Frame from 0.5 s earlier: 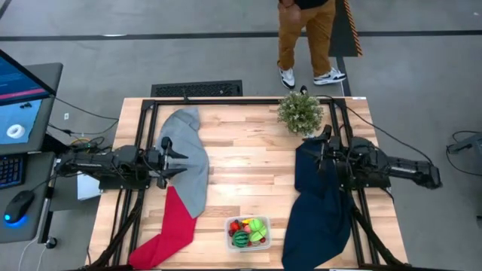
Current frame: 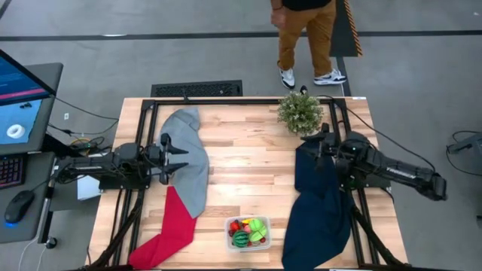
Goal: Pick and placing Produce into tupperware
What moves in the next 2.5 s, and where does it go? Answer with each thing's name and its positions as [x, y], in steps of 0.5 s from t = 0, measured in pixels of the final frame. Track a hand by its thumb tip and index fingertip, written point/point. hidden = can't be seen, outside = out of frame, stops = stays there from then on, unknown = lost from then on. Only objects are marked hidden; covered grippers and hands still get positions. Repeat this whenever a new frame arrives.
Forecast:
hand on the right: [283, 23]/[279, 28] [287, 25]/[284, 30] [291, 26]/[287, 31] [294, 24]/[290, 29] [301, 21]/[296, 27] [307, 18]/[301, 26]

